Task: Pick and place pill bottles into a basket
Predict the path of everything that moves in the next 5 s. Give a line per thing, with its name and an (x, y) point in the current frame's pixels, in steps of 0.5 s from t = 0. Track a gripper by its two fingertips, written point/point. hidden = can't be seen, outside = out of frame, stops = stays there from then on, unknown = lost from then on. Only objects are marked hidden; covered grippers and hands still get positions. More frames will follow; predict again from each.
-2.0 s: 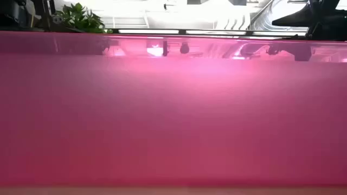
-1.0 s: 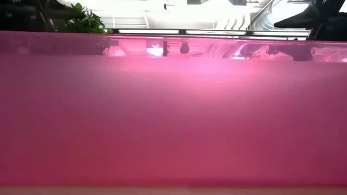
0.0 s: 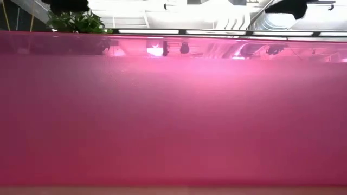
robot's left gripper: (89, 3)/outside outside (86, 27)/(87, 26) (101, 69)/(102, 66) (110, 85)/(114, 82) (110, 89)/(115, 87) (112, 100)/(117, 100) (110, 104)/(115, 105) (110, 105)/(114, 105) (109, 105)/(113, 104) (115, 95)/(118, 90)
robot's right gripper: outside/(263, 11) (241, 18)/(242, 23) (239, 25)/(240, 31) (243, 26)/(243, 33) (245, 27)/(245, 35) stops

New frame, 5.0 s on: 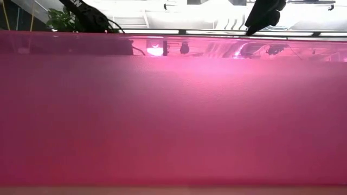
robot's left gripper: (115, 95)/(118, 90) (137, 62)/(139, 54) outside outside outside outside outside outside outside outside outside
robot's right gripper: (245, 28)/(246, 36) (245, 28)/(246, 36) (246, 27)/(246, 35) (246, 26)/(246, 35) (242, 21)/(243, 32) (244, 17)/(244, 29) (240, 10)/(240, 25) (240, 11)/(240, 25) (240, 10)/(239, 24) (240, 10)/(239, 24) (242, 8)/(240, 23)

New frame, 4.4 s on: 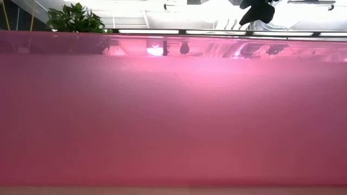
robot's left gripper: outside outside outside (218, 15)/outside (211, 26)/(215, 11) (209, 37)/(211, 27) (217, 73)/(219, 66) (235, 65)/(239, 57) (234, 80)/(238, 75) (236, 81)/(241, 77) (238, 83)/(242, 78)
robot's right gripper: (240, 10)/(239, 24) (242, 8)/(240, 23) (243, 8)/(241, 23) (246, 11)/(243, 24) (243, 7)/(241, 22) (239, 2)/(237, 18) (239, 5)/(237, 19) stops

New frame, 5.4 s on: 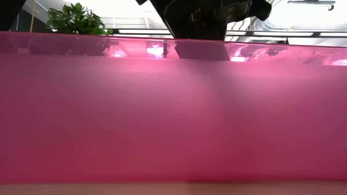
robot's left gripper: (237, 84)/(242, 78) (237, 84)/(242, 78) (233, 84)/(238, 79) (231, 42)/(237, 25) outside outside outside outside outside (87, 1)/outside (80, 4)/outside
robot's right gripper: (237, 4)/(235, 19) (237, 4)/(235, 19) (237, 3)/(235, 19) (238, 4)/(236, 20) (239, 4)/(237, 19) (240, 3)/(237, 19) (240, 3)/(237, 19) (239, 4)/(236, 19) outside/(247, 1) outside/(271, 2) outside/(286, 11)

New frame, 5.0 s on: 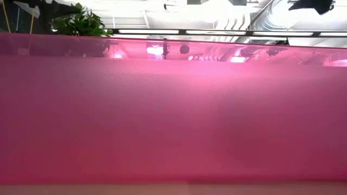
robot's right gripper: outside/(286, 11) (282, 42)/(285, 51) (282, 48)/(288, 54) (280, 70)/(292, 76) (264, 93)/(279, 96) (254, 101)/(271, 103) (254, 106)/(271, 109) (252, 111)/(268, 114) (252, 111)/(266, 114) (253, 111)/(265, 114) (253, 111)/(261, 113)

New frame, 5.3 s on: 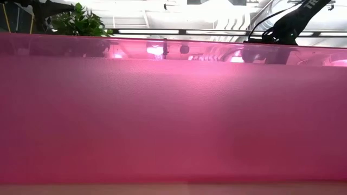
robot's left gripper: (73, 2)/outside (73, 2)/outside (73, 0)/outside (73, 0)/outside (73, 2)/outside (75, 14)/outside (92, 42)/(94, 32) (104, 64)/(106, 60) (123, 79)/(126, 77) (126, 84)/(131, 82) (125, 85)/(131, 83)
robot's right gripper: (252, 109)/(259, 112) (242, 89)/(246, 90) (231, 74)/(235, 76) (202, 85)/(215, 96) (191, 90)/(203, 103) (168, 43)/(179, 56) (169, 23)/(182, 35) (170, 21)/(181, 34) (171, 22)/(182, 35) (176, 25)/(185, 37) (177, 25)/(186, 38)

